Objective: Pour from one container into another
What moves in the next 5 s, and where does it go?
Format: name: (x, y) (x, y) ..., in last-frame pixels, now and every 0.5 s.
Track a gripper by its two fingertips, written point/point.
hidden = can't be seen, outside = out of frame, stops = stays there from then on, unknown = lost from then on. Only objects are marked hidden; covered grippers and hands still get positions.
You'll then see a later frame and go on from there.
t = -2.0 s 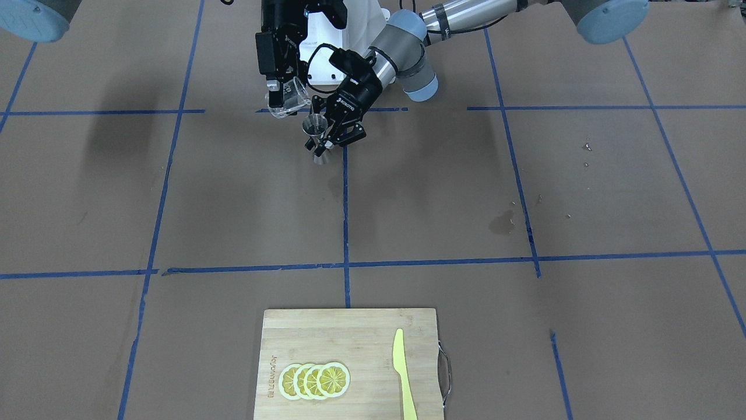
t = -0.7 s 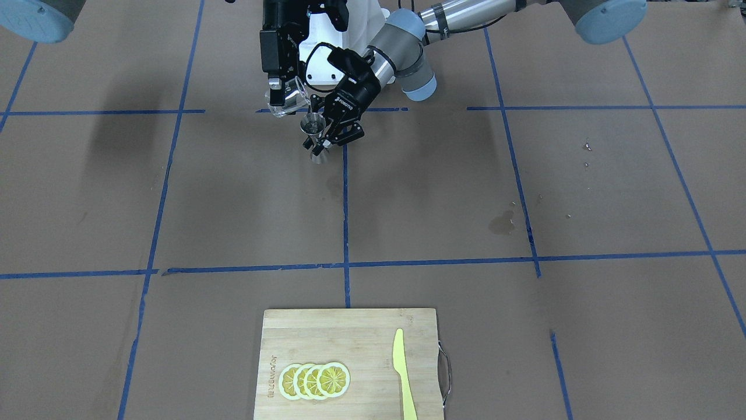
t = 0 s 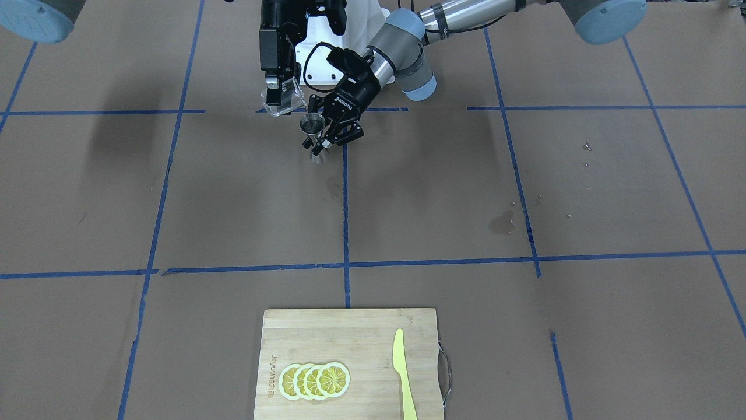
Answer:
clear glass cup: (283, 98) (283, 98) (288, 96) (287, 93) (278, 89) (253, 95) (213, 110) (181, 123) (179, 124) stops
steel jigger: (315, 138) (315, 138) (315, 138) (318, 137) (324, 134) (347, 132) (388, 131) (433, 130) (491, 134) (550, 137) (601, 140)
robot's left gripper: (312, 155)/(305, 149) (312, 155)/(305, 149) (312, 154)/(305, 149) (313, 154)/(306, 149) (318, 152)/(311, 147) (330, 150)/(322, 145) (357, 147)/(349, 142) (433, 148)/(425, 143) (540, 148)/(531, 145) (591, 151)/(581, 150) (606, 154)/(596, 153)
robot's right gripper: (284, 119)/(273, 110) (284, 118)/(274, 110) (290, 115)/(279, 107) (295, 114)/(280, 106) (295, 109)/(269, 104) (271, 111)/(240, 109) (216, 131)/(187, 131) (196, 142)/(169, 143) (192, 146)/(165, 146) stops

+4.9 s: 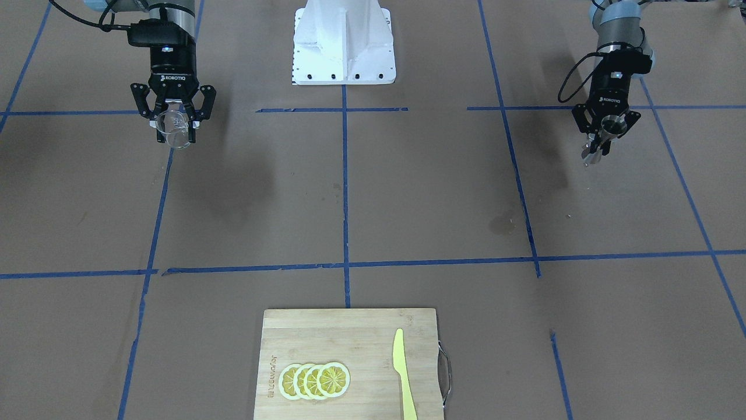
steel jigger: (601, 140) (599, 137) (594, 134) (583, 134) (572, 133) (567, 132) stops
robot's left gripper: (605, 154)/(595, 153) (605, 150)/(596, 149) (595, 147)/(586, 146) (584, 148)/(575, 146) (573, 148)/(564, 146) (569, 148)/(561, 146) (567, 147)/(559, 145) (566, 147)/(558, 145) (565, 146)/(556, 145) (574, 146)/(547, 140) (578, 144)/(543, 137)

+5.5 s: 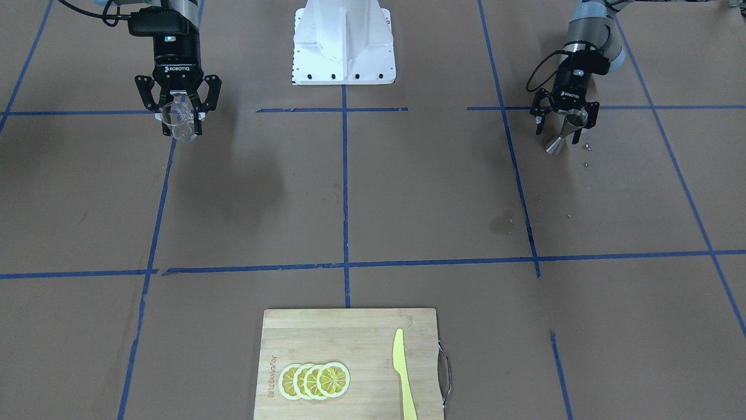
clear glass cup: (179, 119) (180, 119) (180, 118) (181, 118) (181, 119) (182, 121) (189, 126) (189, 137) (184, 149) (170, 159) (157, 170)
robot's left gripper: (573, 144)/(539, 135) (575, 142)/(542, 132) (576, 136)/(544, 123) (592, 130)/(561, 116) (620, 131)/(588, 117) (659, 136)/(623, 121) (701, 169)/(660, 155) (722, 185)/(680, 172) (708, 168)/(671, 153) (711, 160)/(673, 145) (712, 155)/(674, 140)
robot's right gripper: (196, 139)/(168, 140) (196, 138)/(168, 139) (196, 138)/(168, 139) (196, 138)/(168, 139) (196, 138)/(169, 139) (197, 141)/(170, 141) (205, 145)/(178, 146) (207, 155)/(181, 156) (201, 169)/(176, 170) (182, 180)/(159, 181) (172, 186)/(149, 187)

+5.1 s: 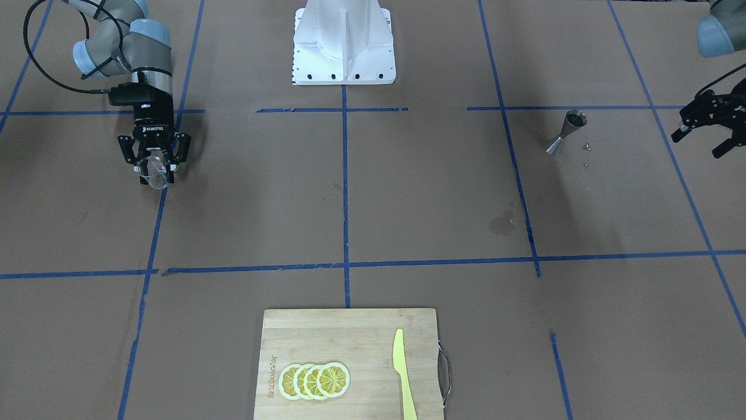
clear glass cup: (155, 171) (151, 174) (147, 177) stops
robot's left gripper: (713, 155)/(675, 140) (713, 154)/(675, 140) (715, 154)/(676, 140) (715, 154)/(677, 140) (716, 154)/(677, 140) (717, 154)/(678, 140) (717, 154)/(678, 140) (717, 152)/(679, 138) (718, 151)/(680, 137) (730, 152)/(692, 138) (732, 148)/(694, 135)
robot's right gripper: (171, 187)/(148, 188) (164, 190)/(142, 192) (162, 190)/(140, 192) (161, 190)/(138, 192) (159, 191)/(135, 193) (162, 189)/(132, 191) (164, 173)/(123, 178) (151, 146)/(109, 154) (130, 130)/(88, 138) (89, 133)/(45, 142) (15, 130)/outside

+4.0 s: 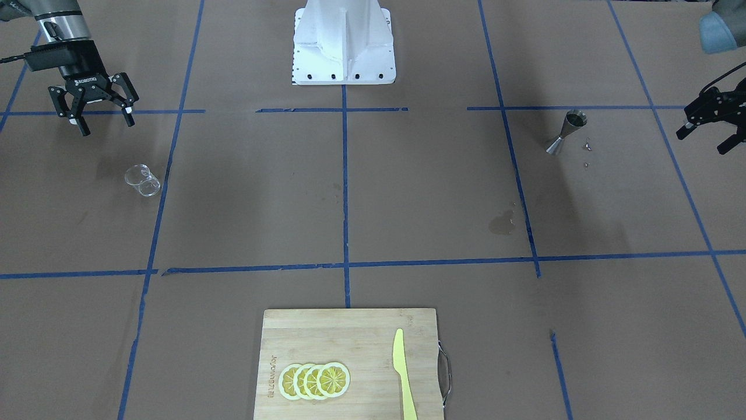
robot's left gripper: (718, 151)/(680, 137) (728, 151)/(690, 138) (732, 149)/(694, 136) (740, 140)/(700, 129) outside/(745, 118) outside outside outside outside outside outside
robot's right gripper: (132, 129)/(91, 138) (94, 133)/(50, 142) (22, 130)/outside outside outside outside outside outside outside outside outside

